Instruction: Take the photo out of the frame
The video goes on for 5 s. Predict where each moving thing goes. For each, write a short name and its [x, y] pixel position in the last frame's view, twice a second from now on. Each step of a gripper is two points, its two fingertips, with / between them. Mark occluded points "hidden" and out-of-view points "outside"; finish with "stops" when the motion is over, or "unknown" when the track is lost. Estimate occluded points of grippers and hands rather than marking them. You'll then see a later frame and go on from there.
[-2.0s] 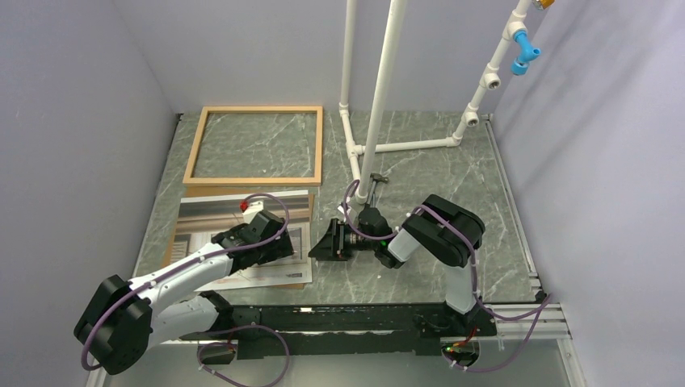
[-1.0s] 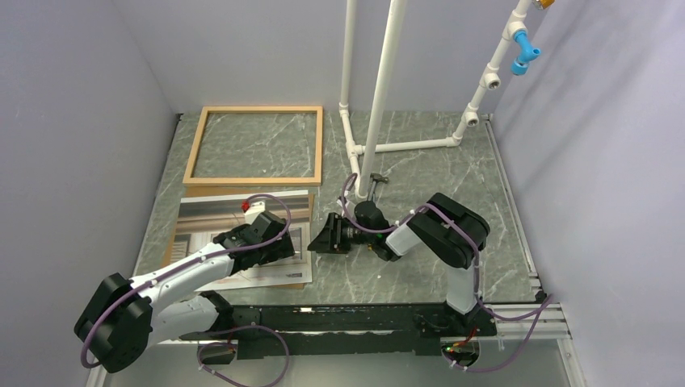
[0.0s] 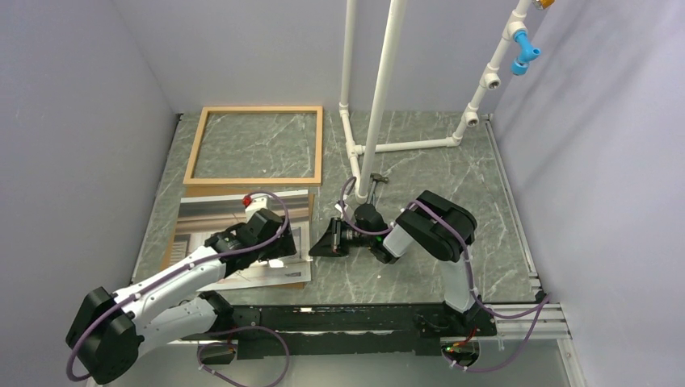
robot's left gripper: [263, 252]/[293, 245] [278, 257]/[310, 261] [287, 256]/[318, 264] [285, 258]/[311, 265] [293, 260]/[304, 264] stops
robot's right gripper: [309, 252]/[309, 253] [308, 250]/[308, 251] [309, 252]/[310, 253] [309, 252]/[310, 252] [310, 250]/[315, 253] [315, 257]/[320, 259] [308, 260]/[312, 262] [304, 263]/[307, 265] [306, 266]/[306, 266] [315, 267]/[315, 267] [309, 264]/[312, 266]

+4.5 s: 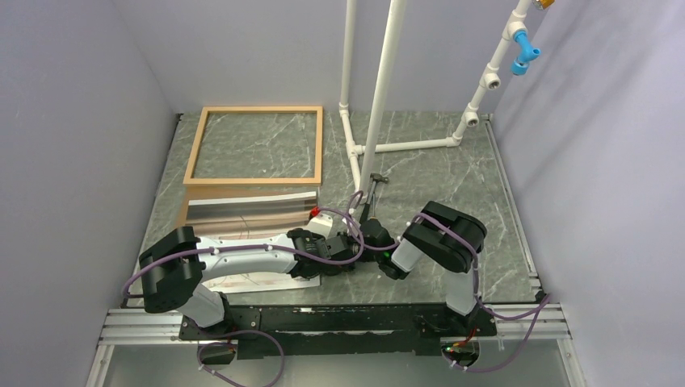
printed plant photo: [250, 241] [247, 240] [245, 239] [244, 239] [249, 242] [255, 245] [257, 245] [257, 245] [258, 244] [262, 245] [274, 248]
robot's left gripper: [296, 260]/[303, 262] [295, 260]/[302, 262] [296, 260]/[302, 262] [283, 254]/[299, 255] [272, 252]/[288, 247] [273, 252]/[287, 245] [274, 251]/[293, 245] [283, 250]/[311, 248] stops

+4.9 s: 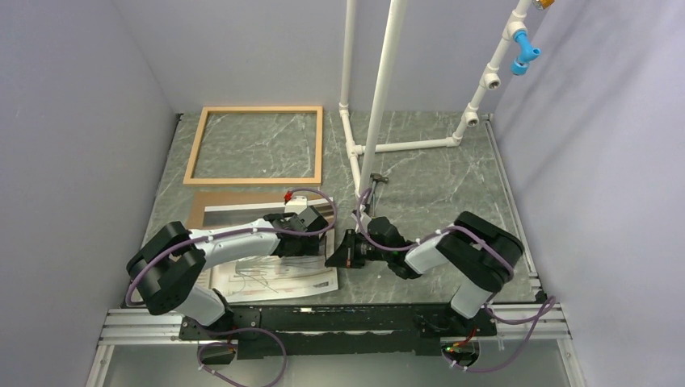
printed plant photo: [271, 248] [298, 251] [333, 251] [383, 216] [371, 195] [288, 179] [267, 212] [286, 228] [280, 234] [274, 240] [272, 243]
robot's left gripper: [281, 248]/[308, 248] [280, 248]/[307, 247] [280, 248]/[308, 248] [289, 223]/[320, 221] [265, 214]/[295, 209] [229, 220]/[257, 215] [229, 226]/[259, 220] [229, 230]/[258, 214] [179, 235]/[200, 208] [168, 238]/[193, 217] [166, 241]/[193, 223]
robot's right gripper: [325, 263]/[326, 263] [349, 260]/[350, 260] [386, 240]/[386, 240] [422, 204]/[423, 204] [383, 169]/[384, 168] [275, 156]/[275, 156] [326, 190]/[327, 190] [337, 215]/[337, 215] [330, 233]/[331, 234] [315, 248]/[337, 246] [329, 264]/[354, 254]

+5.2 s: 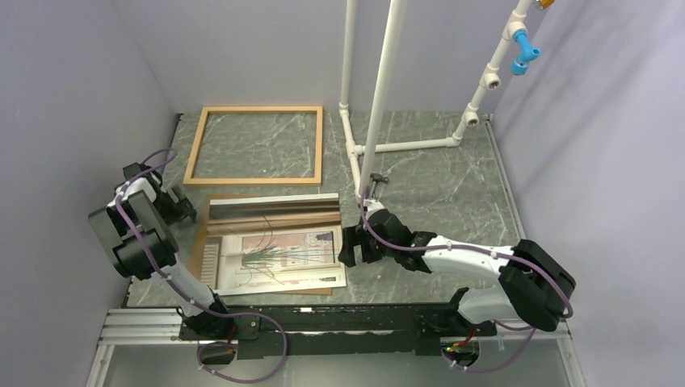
brown backing board: [263, 243] [264, 242] [265, 242] [269, 241] [272, 239] [279, 239] [281, 241] [281, 241] stops
robot's left gripper: [168, 238]/[194, 221] [171, 236]/[197, 220] [187, 231]/[214, 217] [188, 227]/[215, 214] [189, 226]/[216, 211] [194, 200]/[222, 189] [197, 215]/[225, 203] [185, 216]/[214, 203] [199, 223]/[225, 209] [191, 208]/[218, 195] [174, 223]/[203, 209]
robot's right gripper: [339, 258]/[363, 250] [330, 257]/[355, 249] [312, 256]/[338, 248] [315, 256]/[341, 248] [318, 250]/[345, 243] [321, 252]/[349, 246] [329, 256]/[357, 249] [334, 260]/[362, 254] [323, 256]/[350, 246] [319, 261]/[345, 249] [323, 250]/[351, 242]

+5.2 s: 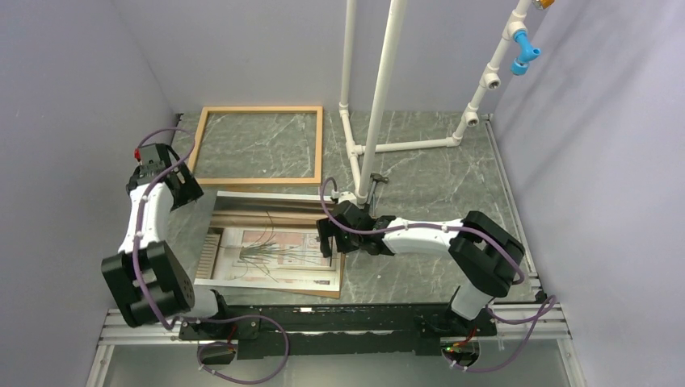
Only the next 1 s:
printed plant photo: [272, 241] [257, 239] [250, 238]
brown backing board: [275, 242] [261, 238] [256, 236]
robot's left gripper: [163, 215]/[193, 199] [163, 208]/[195, 192] [192, 192]/[225, 182]
robot's right gripper: [322, 249]/[349, 241] [297, 238]/[324, 228] [332, 197]/[365, 187]

